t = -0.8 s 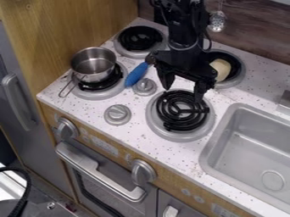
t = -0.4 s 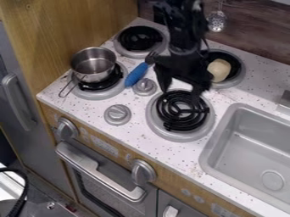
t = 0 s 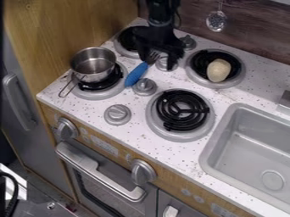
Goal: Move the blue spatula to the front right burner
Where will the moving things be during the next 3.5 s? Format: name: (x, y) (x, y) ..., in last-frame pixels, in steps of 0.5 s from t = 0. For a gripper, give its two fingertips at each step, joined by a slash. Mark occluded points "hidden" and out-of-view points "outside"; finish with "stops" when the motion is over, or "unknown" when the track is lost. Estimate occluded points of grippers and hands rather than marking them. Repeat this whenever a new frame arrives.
blue-handled spatula: (141, 70) (141, 70) (141, 70) (142, 69) (153, 62) (167, 97) (180, 116) (181, 117)
black robot gripper: (143, 60)/(169, 70) (131, 57)/(155, 64) (132, 66)/(150, 73) (137, 71)/(147, 75) (150, 63)/(161, 67) (163, 97)/(175, 102) (176, 116)/(189, 121) (170, 111)/(195, 120)

